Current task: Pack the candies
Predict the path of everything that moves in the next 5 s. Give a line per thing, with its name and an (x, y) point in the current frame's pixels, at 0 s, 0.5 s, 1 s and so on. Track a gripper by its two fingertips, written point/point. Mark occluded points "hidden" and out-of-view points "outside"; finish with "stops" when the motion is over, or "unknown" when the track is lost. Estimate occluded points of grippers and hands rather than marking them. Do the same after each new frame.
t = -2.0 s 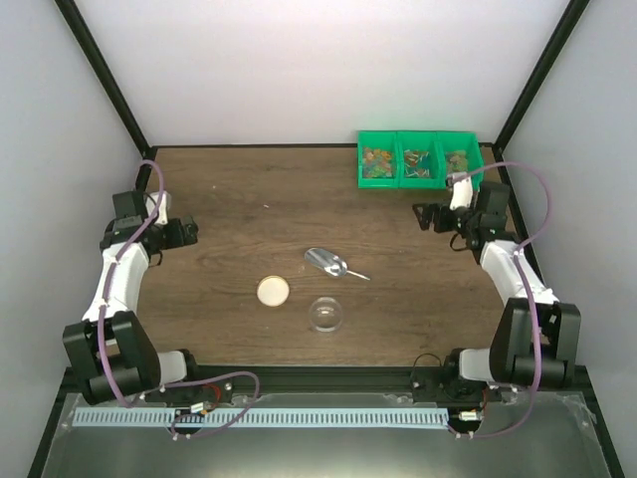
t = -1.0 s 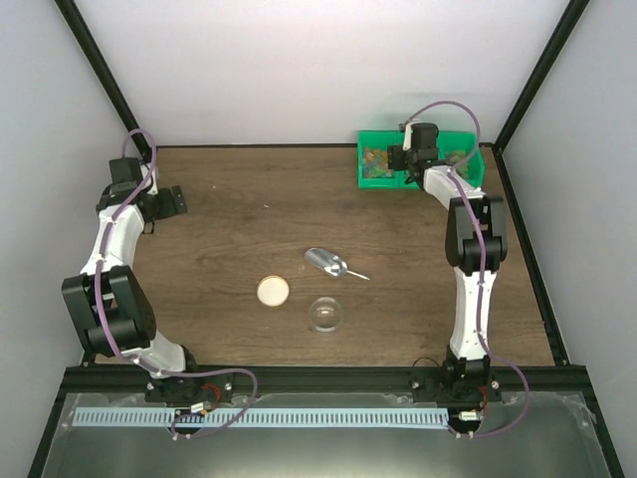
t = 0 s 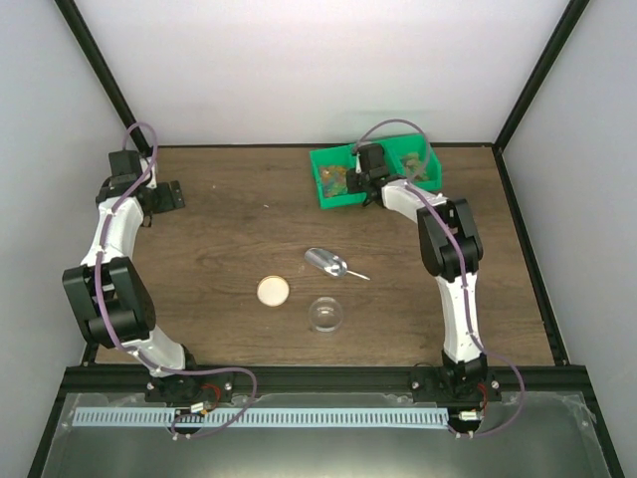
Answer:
green three-compartment candy bin: (375, 171) (325, 204) (297, 226) (292, 231) stops
metal scoop: (332, 264) (332, 264) (332, 264) (332, 264) (332, 264) (333, 264) (333, 259) (333, 237) (329, 235) (328, 242) (328, 244)
robot's left gripper: (142, 203)/(179, 196) (145, 197)/(182, 192) (156, 207)/(192, 205) (195, 191)/(224, 202) (307, 240)/(306, 271) (319, 253)/(315, 270) (322, 264)/(321, 267) (317, 250)/(317, 252) (314, 246)/(314, 248) (315, 254)/(314, 255) (315, 254)/(314, 256)
robot's right gripper: (352, 176)/(359, 175) (304, 211)/(311, 209) (273, 242)/(281, 238) (271, 215)/(298, 195) (350, 222)/(372, 211) (368, 242)/(387, 224) (367, 248)/(385, 227) (366, 251)/(379, 227) (355, 244)/(358, 223) (349, 248)/(351, 236) (349, 251)/(350, 241)

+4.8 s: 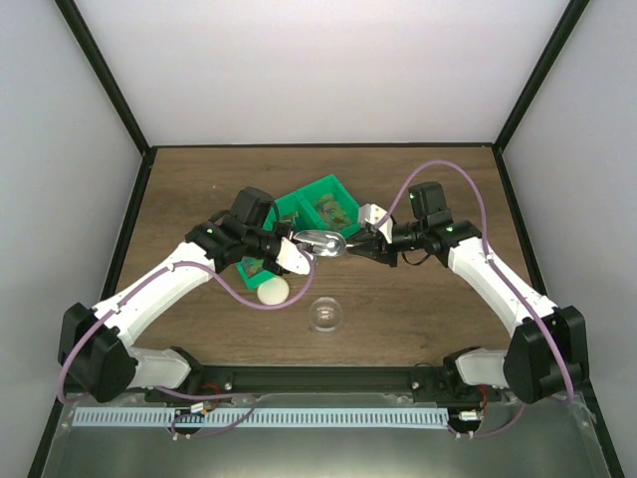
green three-compartment candy bin: (292, 231) (292, 231) (292, 231) (292, 231) (292, 231) (292, 231) (293, 233) (296, 239) (297, 241) stops
metal scoop: (328, 244) (328, 244) (330, 243) (331, 241) (338, 232) (343, 222) (338, 221) (322, 234) (318, 236) (319, 243) (316, 244)
cream round lid: (273, 291) (273, 291) (273, 291) (273, 291) (273, 291) (273, 291) (276, 295) (289, 310) (293, 313) (293, 318) (294, 324)
robot's left gripper: (315, 254)/(314, 256) (315, 255)/(314, 256) (315, 255)/(315, 257) (313, 242)/(312, 255) (280, 191)/(289, 213) (264, 183)/(276, 193) (275, 202)/(280, 206) (273, 222)/(278, 224) (268, 219)/(280, 222) (272, 223)/(279, 225) (275, 225)/(280, 226)
robot's right gripper: (349, 250)/(350, 240) (349, 251)/(350, 246) (349, 251)/(349, 249) (349, 248)/(350, 246) (355, 240)/(356, 238) (359, 231)/(361, 230) (354, 227)/(355, 226) (335, 244)/(337, 243) (331, 240)/(332, 239) (338, 246)/(339, 244) (331, 243)/(333, 241)

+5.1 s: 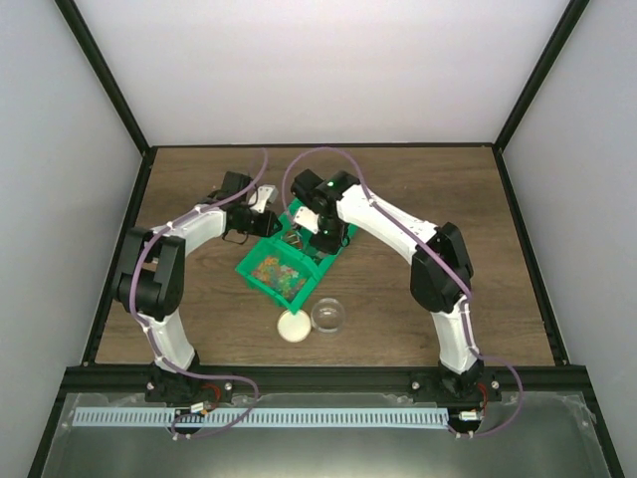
metal scoop: (315, 244) (307, 239) (308, 239) (309, 238) (311, 239) (312, 237) (320, 224) (325, 218) (322, 227) (325, 231) (324, 235)
orange and blue lollipop candies: (295, 238) (293, 235) (292, 232) (292, 230) (292, 231) (293, 231) (296, 224) stops
robot's right gripper: (329, 248)/(330, 246) (317, 243)/(318, 241) (316, 246)/(317, 244) (318, 244)/(319, 243) (319, 245)/(320, 243) (326, 247)/(328, 245) (333, 236)/(334, 234) (340, 228)/(341, 226) (331, 230)/(332, 229) (340, 238)/(341, 237) (336, 236)/(338, 234)

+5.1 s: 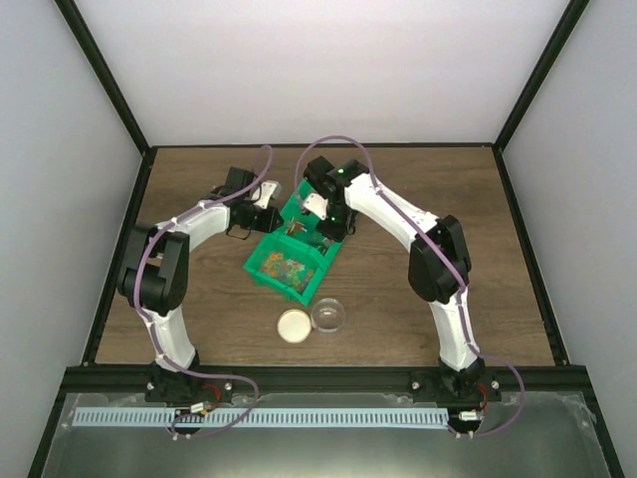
metal scoop: (322, 237) (310, 229) (310, 229) (307, 228) (307, 228) (307, 228) (307, 228) (307, 224) (319, 208) (345, 218) (354, 262)
orange and blue lollipop candies: (297, 227) (298, 227) (298, 226) (294, 224) (293, 224) (293, 224) (295, 223) (301, 221) (314, 206) (339, 216) (348, 263)
robot's left gripper: (279, 221)/(282, 222) (280, 221)/(283, 222) (279, 221)/(282, 221) (274, 217)/(277, 217) (279, 217)/(282, 217) (279, 215)/(282, 216) (277, 214)/(280, 215) (277, 214)/(280, 215) (274, 209)/(282, 211) (263, 191)/(288, 200) (260, 191)/(284, 202)
robot's right gripper: (336, 237)/(337, 235) (323, 231)/(324, 229) (324, 235)/(326, 234) (318, 233)/(320, 232) (318, 234)/(319, 232) (315, 234)/(316, 233) (319, 237)/(320, 235) (319, 235)/(320, 233) (331, 221)/(332, 220) (365, 222)/(366, 220) (379, 269)/(379, 267)

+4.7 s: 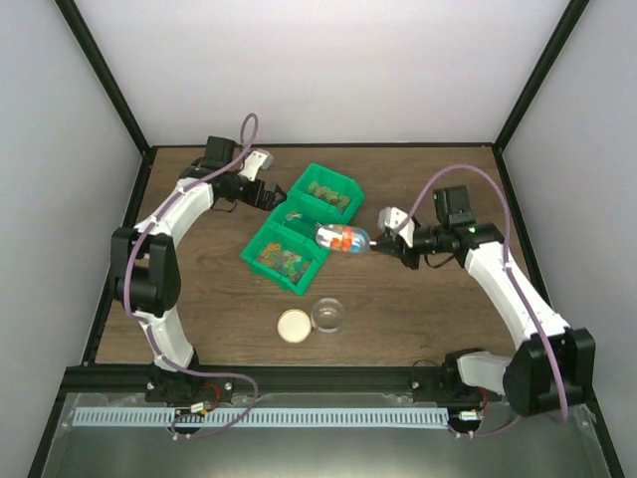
metal scoop: (348, 240) (359, 281) (359, 298) (357, 299) (356, 298) (356, 299) (331, 229) (331, 222) (329, 224) (321, 229) (309, 224)
orange and blue lollipop candies: (342, 240) (353, 283) (354, 300) (352, 302) (341, 306) (327, 313) stops
robot's left gripper: (260, 187)/(285, 198) (259, 194)/(284, 204) (258, 190)/(283, 201) (258, 191)/(283, 202) (256, 193)/(282, 202) (256, 193)/(281, 203) (250, 198)/(276, 208) (246, 199)/(272, 208) (257, 210)/(278, 216) (268, 216)/(280, 220) (272, 217)/(280, 220)
robot's right gripper: (372, 246)/(373, 244) (385, 285)/(385, 282) (383, 302)/(382, 300) (379, 297)/(379, 294) (378, 296)/(377, 293) (379, 294)/(378, 292) (350, 229)/(350, 227) (344, 213)/(345, 211) (341, 224)/(342, 222) (336, 225)/(337, 223) (327, 221)/(327, 220)

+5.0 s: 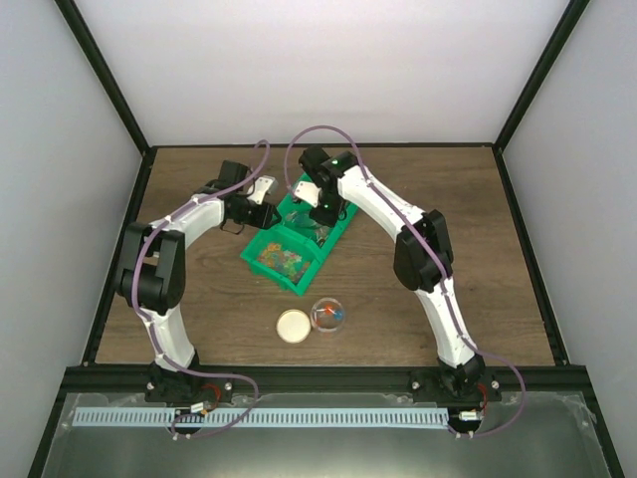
metal scoop: (309, 223) (307, 222) (306, 220) (307, 223) (309, 225) (311, 225) (312, 223) (317, 221) (324, 219) (329, 202) (331, 216)
robot's right gripper: (326, 221)/(327, 220) (329, 222)/(330, 220) (324, 223)/(325, 221) (319, 227)/(320, 226) (322, 234)/(323, 233) (325, 231)/(326, 230) (326, 231)/(327, 230) (334, 232)/(335, 231) (340, 228)/(341, 227) (346, 214)/(347, 213) (349, 224)/(349, 222)

